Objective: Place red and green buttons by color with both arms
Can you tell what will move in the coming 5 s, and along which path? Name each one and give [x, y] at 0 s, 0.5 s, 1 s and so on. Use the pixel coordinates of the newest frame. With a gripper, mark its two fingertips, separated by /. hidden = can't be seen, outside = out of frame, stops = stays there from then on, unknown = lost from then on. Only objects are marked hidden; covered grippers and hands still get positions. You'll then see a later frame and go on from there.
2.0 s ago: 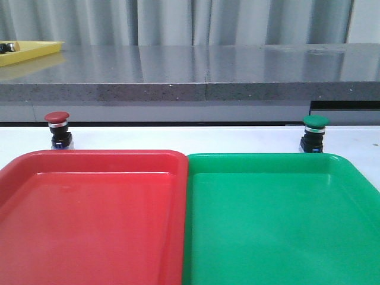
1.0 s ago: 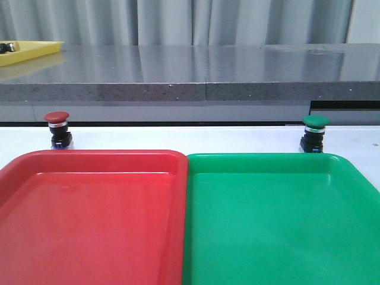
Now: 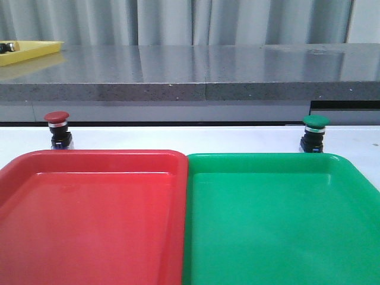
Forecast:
red push button: [59, 131] [59, 131] [59, 131] [59, 131] [59, 131] [59, 121] [59, 96] [44, 93] [78, 150] [82, 182] [81, 188]
robot's left gripper: outside outside outside/[23, 43] [33, 102]/[68, 99] [43, 132]/[76, 129] [52, 127]/[70, 125] [49, 93]/[68, 92] [22, 80]/[45, 78] [70, 141]/[94, 139] [72, 179]/[96, 178] [71, 188]/[100, 188]

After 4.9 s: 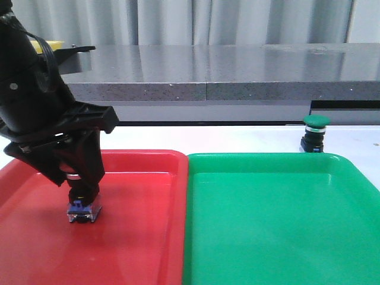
robot's left gripper: [72, 187]/[99, 187] [73, 179]/[102, 179] [68, 115]/[91, 113] [50, 15]/[50, 15] outside outside outside outside outside stops

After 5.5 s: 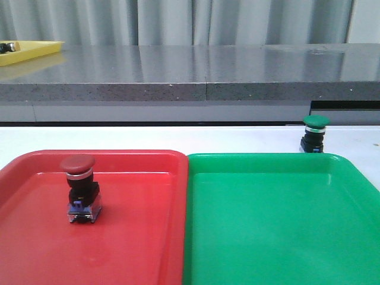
green push button: [314, 137] [314, 137] [314, 137] [314, 137] [314, 137] [314, 137] [309, 122] [302, 104] [294, 91] [263, 166] [267, 191]
robot's right gripper: outside outside outside outside [310, 89]/[354, 88] [292, 124]/[332, 124] [299, 134]/[324, 134] [300, 117]/[325, 117] [281, 80]/[308, 80] [247, 152]/[279, 154] [250, 184]/[282, 186]

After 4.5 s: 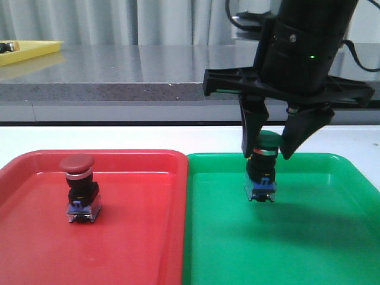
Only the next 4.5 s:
green push button: [263, 166] [267, 191] stops
robot's right gripper: [247, 152]/[279, 154] [250, 184]/[282, 186] [233, 183]/[288, 188] [246, 108]/[300, 115] [364, 45]/[364, 45] outside outside outside outside unknown

